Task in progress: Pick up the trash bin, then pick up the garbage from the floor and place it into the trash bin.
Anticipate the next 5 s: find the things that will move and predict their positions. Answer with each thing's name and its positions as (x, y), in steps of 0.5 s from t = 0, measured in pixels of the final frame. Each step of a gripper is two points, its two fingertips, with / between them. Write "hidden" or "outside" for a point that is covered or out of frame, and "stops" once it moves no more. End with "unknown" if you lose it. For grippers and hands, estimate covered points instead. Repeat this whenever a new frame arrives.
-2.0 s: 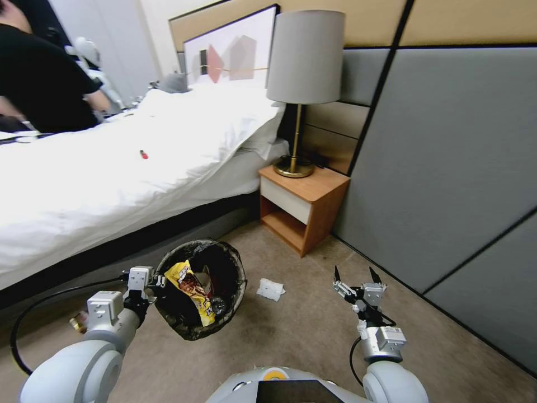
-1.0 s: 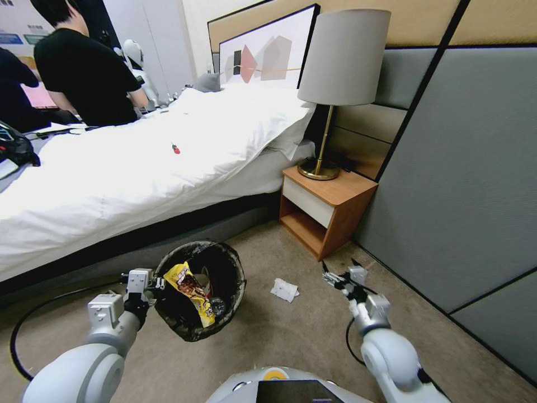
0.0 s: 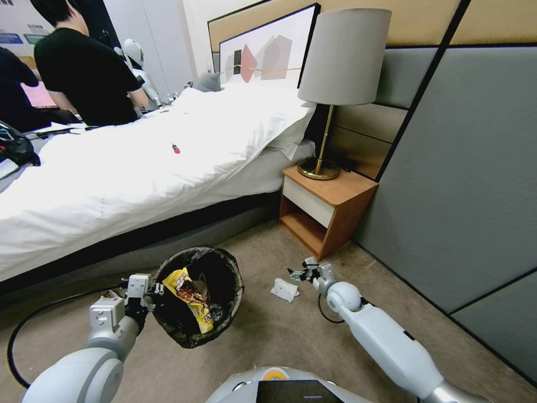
crumpled white tissue: (284, 290) (284, 290) (284, 290) (284, 290) (284, 290) (284, 290) (284, 290) (283, 291) (289, 271) (276, 243) (258, 214)
robot's right gripper: (304, 265)/(286, 272) (287, 269)/(270, 277) (282, 273)/(265, 280) (287, 279)/(271, 286) (289, 283)/(273, 290) (289, 285)/(273, 292) (285, 288)/(277, 291) (281, 291)/(281, 291) (286, 272)/(286, 272) (289, 231)/(289, 231) (255, 210)/(255, 210)

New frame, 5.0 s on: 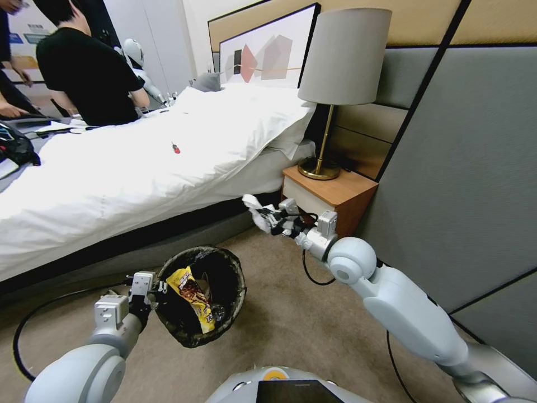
crumpled white tissue: (258, 214) (211, 246) (205, 269) (211, 272) (217, 288) (217, 287) (217, 287) (217, 288) (217, 288) (218, 286) (219, 283)
robot's right gripper: (255, 210)/(255, 210) (212, 241)/(212, 241) (204, 266)/(204, 266) (215, 264)/(208, 272) (224, 259)/(204, 280) (228, 254)/(204, 278) (240, 224)/(214, 247) (310, 208)/(282, 220) (358, 255)/(326, 258) (375, 262)/(339, 264) (383, 264)/(346, 264)

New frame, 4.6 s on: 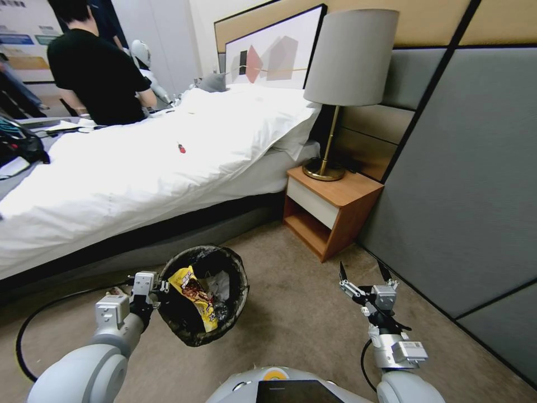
crumpled brown paper bag: hidden hidden (249, 271) (271, 269) (290, 270) (305, 272) (305, 272) (305, 272) (305, 274) (306, 280) (309, 289)

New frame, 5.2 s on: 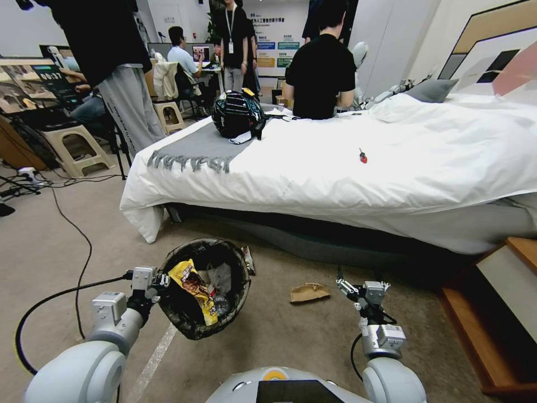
black-lined trash bin: (204, 288) (203, 289) (199, 294) stops
crumpled white tissue: (220, 279) (218, 280) (213, 286) stops
robot's left gripper: (172, 266)/(172, 266) (170, 267)/(171, 267) (166, 273)/(166, 273) (164, 275)/(165, 275) (164, 276)/(164, 276) (163, 277)/(164, 277) (164, 276)/(165, 276) stops
robot's right gripper: (372, 268)/(339, 266) (361, 264)/(331, 263) (337, 267)/(313, 264) (319, 271)/(299, 266) (310, 278)/(292, 270) (314, 284)/(296, 275) (321, 287)/(301, 277) (316, 294)/(298, 282) (313, 297)/(296, 285) (313, 299)/(296, 286) (309, 296)/(298, 288)

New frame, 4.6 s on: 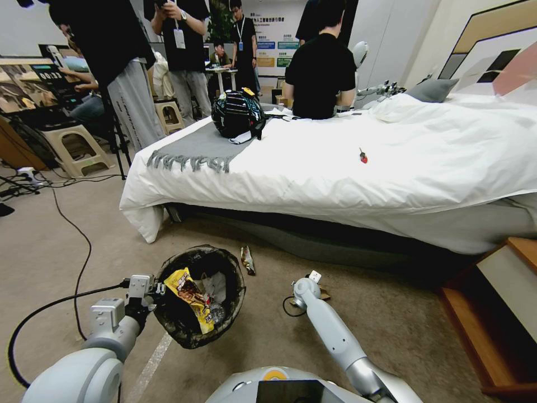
crumpled brown paper bag: (310, 293) (310, 292) (310, 292) (307, 282) (298, 258) (289, 233) (252, 236) (227, 247) (224, 262) (219, 275) (218, 275)
robot's left gripper: (167, 274)/(167, 275) (167, 273)/(167, 273) (167, 271)/(167, 271) (167, 271)/(168, 271) (169, 270)/(169, 270) (171, 270)/(171, 270) (173, 271)/(173, 271) (174, 269)/(174, 269) stops
robot's right gripper: (313, 299)/(296, 286) (308, 295)/(299, 289) (305, 294)/(305, 294) (312, 285)/(312, 285) (311, 253)/(311, 253) (283, 234)/(283, 234) (244, 236)/(244, 236) (226, 250)/(226, 250) (223, 265)/(223, 265) (218, 280)/(218, 280) (226, 278)/(217, 286)

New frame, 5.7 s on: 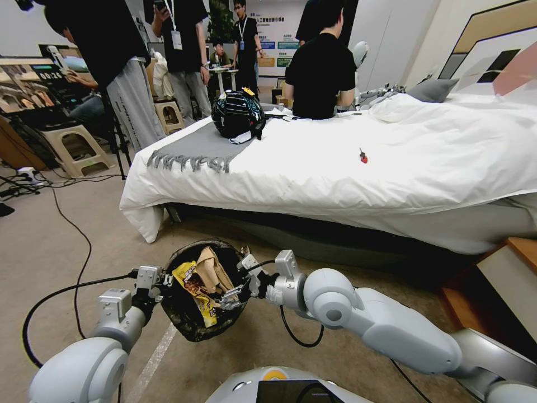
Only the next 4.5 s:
robot's right gripper: (233, 272)/(209, 296) (232, 259)/(206, 283) (256, 217)/(229, 237) (312, 208)/(283, 220) (346, 232)/(315, 240) (361, 251)/(328, 254) (361, 251)/(328, 253) (360, 251)/(327, 254) (356, 254)/(324, 256) (356, 256)/(324, 258)

